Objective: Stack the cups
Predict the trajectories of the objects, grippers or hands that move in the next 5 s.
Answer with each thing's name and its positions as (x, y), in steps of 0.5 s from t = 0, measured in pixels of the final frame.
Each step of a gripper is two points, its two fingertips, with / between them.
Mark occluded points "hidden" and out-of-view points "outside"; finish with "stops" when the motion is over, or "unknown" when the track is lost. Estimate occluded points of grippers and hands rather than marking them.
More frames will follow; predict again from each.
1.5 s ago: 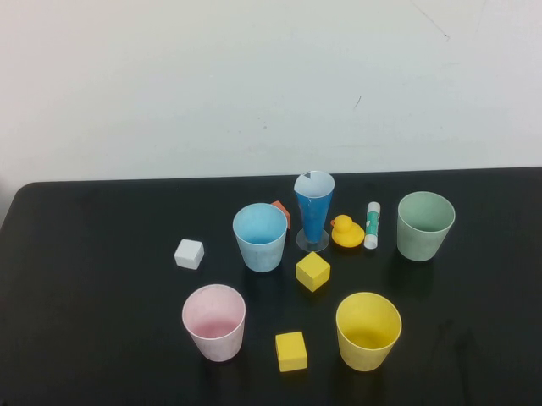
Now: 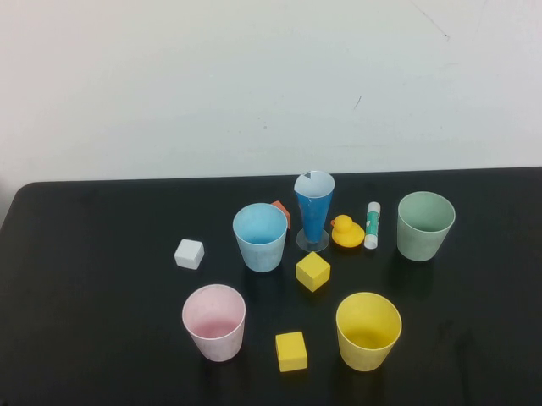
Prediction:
pink cup: (214, 322) (214, 322) (214, 322) (214, 322) (214, 322) (214, 322) (214, 322) (219, 297) (231, 235) (239, 208) (250, 212)
robot's left gripper: outside outside outside outside outside (58, 268)/(76, 272) (164, 272)/(198, 288) (181, 315)/(194, 322) (213, 234)/(214, 234) (226, 184)/(227, 184) (228, 186)/(247, 193)

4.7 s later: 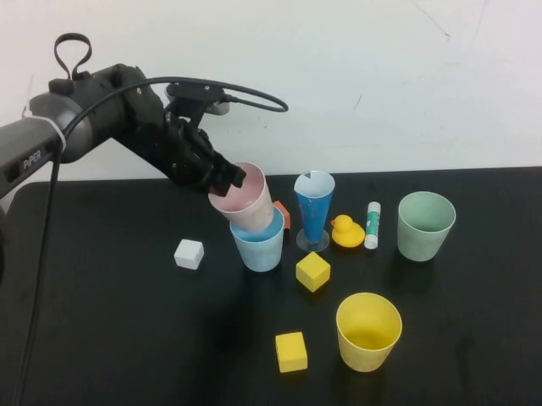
pink cup: (242, 197) (255, 222) (258, 234) stops
yellow cup: (368, 331) (368, 331) (368, 331) (368, 331) (368, 329) (368, 326) (406, 229) (423, 199) (426, 223) (387, 198) (289, 132)
green cup: (425, 226) (425, 226) (425, 226) (425, 226) (425, 226) (425, 226) (425, 226) (421, 227) (425, 231) (383, 204) (281, 136)
robot's left gripper: (227, 191)/(228, 191) (237, 168)/(251, 173) (218, 43)/(219, 43) outside (15, 51)/(17, 52) (40, 185)/(42, 186) (26, 180)/(27, 180) (24, 177)/(24, 177) (34, 180)/(34, 180) (41, 179)/(41, 179) (42, 179)/(42, 179)
robot's right gripper: outside outside outside (445, 294)/(447, 285) (376, 311)/(390, 283) (376, 313)/(377, 310) (393, 176)/(394, 174) (431, 184)/(432, 183) (419, 213)/(434, 199) (423, 209)/(426, 205) (285, 120)/(288, 115)

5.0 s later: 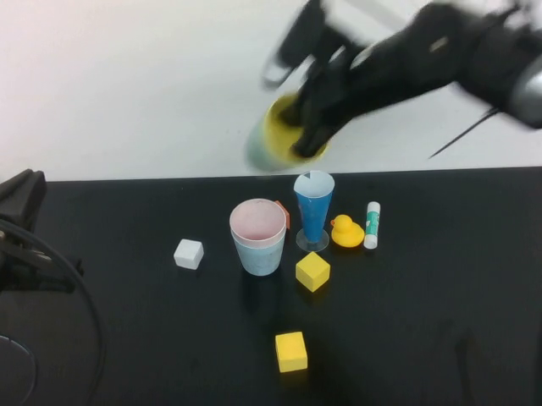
yellow cup: (289, 132) (278, 193) (264, 206) (258, 217) stops
green cup: (281, 136) (273, 199) (263, 215) (258, 225) stops
robot's left gripper: (42, 179)/(42, 179) (42, 179)/(42, 179) (42, 179)/(42, 179) (41, 179)/(42, 179) outside (6, 309)/(7, 309) (7, 314)/(7, 314) (21, 334)/(21, 334) outside outside outside
robot's right gripper: (285, 120)/(288, 115) (272, 184)/(274, 179) (265, 185)/(269, 175) (312, 87)/(315, 70) outside outside outside outside stops

